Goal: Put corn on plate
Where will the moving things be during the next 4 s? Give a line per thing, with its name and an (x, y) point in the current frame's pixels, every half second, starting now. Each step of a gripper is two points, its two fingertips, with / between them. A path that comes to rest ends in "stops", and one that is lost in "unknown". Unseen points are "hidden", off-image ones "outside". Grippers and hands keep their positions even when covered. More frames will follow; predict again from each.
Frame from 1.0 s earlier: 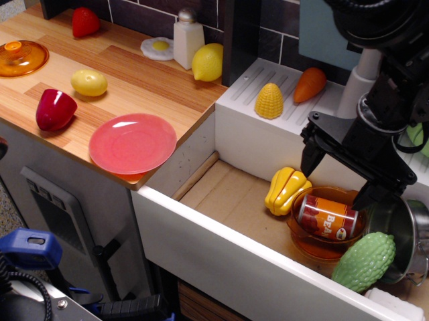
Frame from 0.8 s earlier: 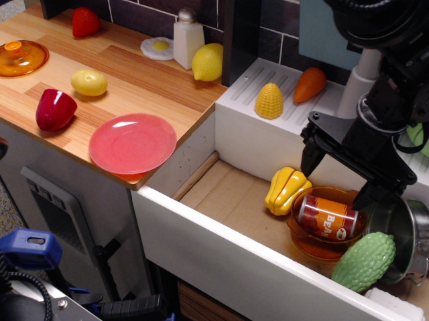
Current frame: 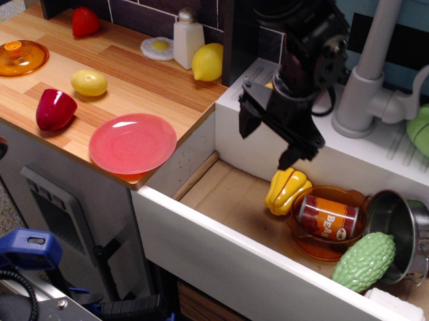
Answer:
yellow toy corn: (269, 102) (269, 102) (269, 102) (269, 102) (269, 102) (266, 100) (232, 93) (187, 93) (158, 106)
black robot gripper: (243, 138)/(280, 169) (232, 102)/(265, 133) (229, 81)/(261, 113) (239, 93)/(266, 122) (248, 96)/(273, 124) (256, 93)/(275, 114) (225, 86)/(243, 107) (181, 86)/(198, 108) (151, 98)/(168, 120)

